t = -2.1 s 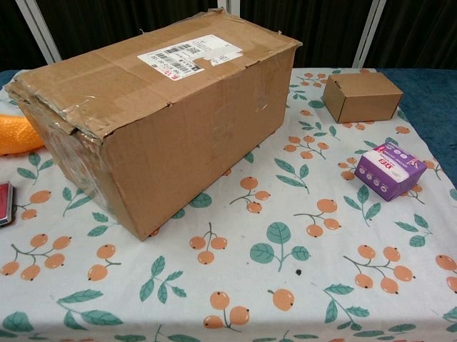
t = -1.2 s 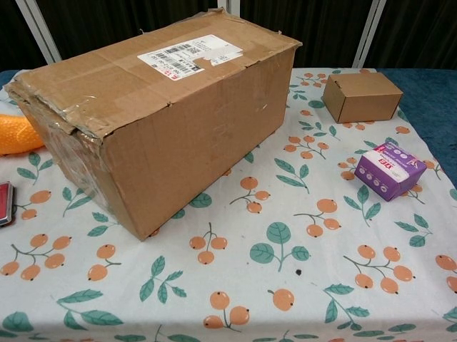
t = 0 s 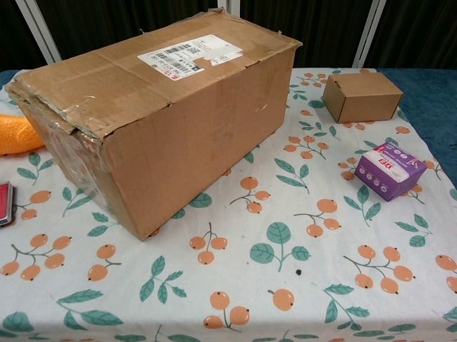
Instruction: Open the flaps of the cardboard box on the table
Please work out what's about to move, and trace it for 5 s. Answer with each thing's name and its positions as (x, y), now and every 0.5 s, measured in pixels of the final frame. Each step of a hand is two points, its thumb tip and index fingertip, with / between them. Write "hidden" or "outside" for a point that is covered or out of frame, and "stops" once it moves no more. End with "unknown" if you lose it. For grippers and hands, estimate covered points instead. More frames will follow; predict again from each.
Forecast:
large cardboard box: (159, 114) (159, 114) (159, 114) (158, 113) (156, 106) (158, 101) (172, 119) (174, 128) (166, 124) stops
left robot hand: outside outside outside outside outside outside outside outside outside (85, 16)/(67, 2) (221, 40)/(194, 12)
right robot hand: outside outside (144, 18)/(126, 19) (141, 35)/(122, 35) (138, 23)/(123, 14) outside outside outside outside outside outside

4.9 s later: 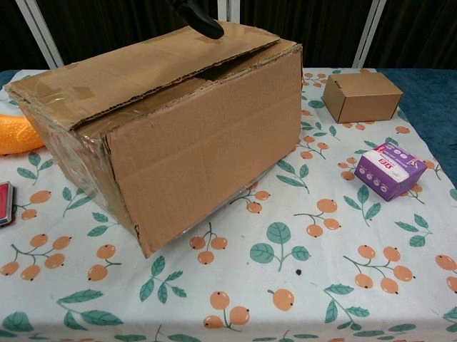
large cardboard box: (166, 124) (166, 124) (166, 124) (164, 122) (158, 117) (154, 111) (154, 113) (161, 121) (161, 121) (160, 122) (157, 123)
left robot hand: (220, 34)/(191, 6) (222, 61)/(200, 35) (214, 76)/(200, 58) (212, 73)/(199, 61) (200, 48)/(185, 44) (174, 10)/(156, 4) outside outside outside (183, 17)/(184, 55) (184, 50)/(173, 77)

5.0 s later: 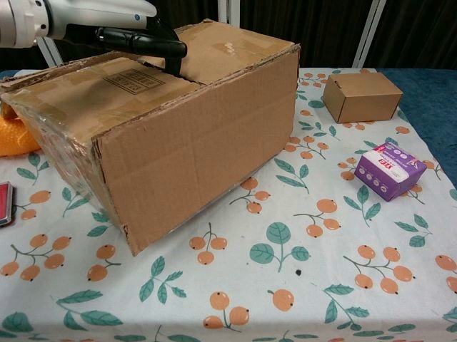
large cardboard box: (157, 123) (155, 121) (146, 114) (155, 124) (148, 131) stops
left robot hand: (184, 50)/(173, 77) (182, 8)/(166, 43) outside outside outside outside outside outside outside outside outside
right robot hand: outside outside outside outside outside outside outside outside (183, 58)/(147, 37) (184, 76)/(152, 63) (172, 97)/(139, 86)

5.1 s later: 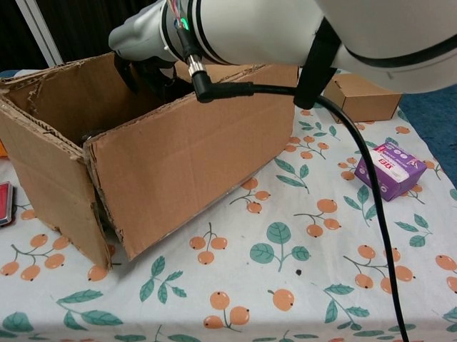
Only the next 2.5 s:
large cardboard box: (146, 132) (148, 131) (151, 129) stops
right robot hand: (169, 101)/(135, 90) (184, 90)/(152, 78) (196, 44)/(167, 31) outside outside outside

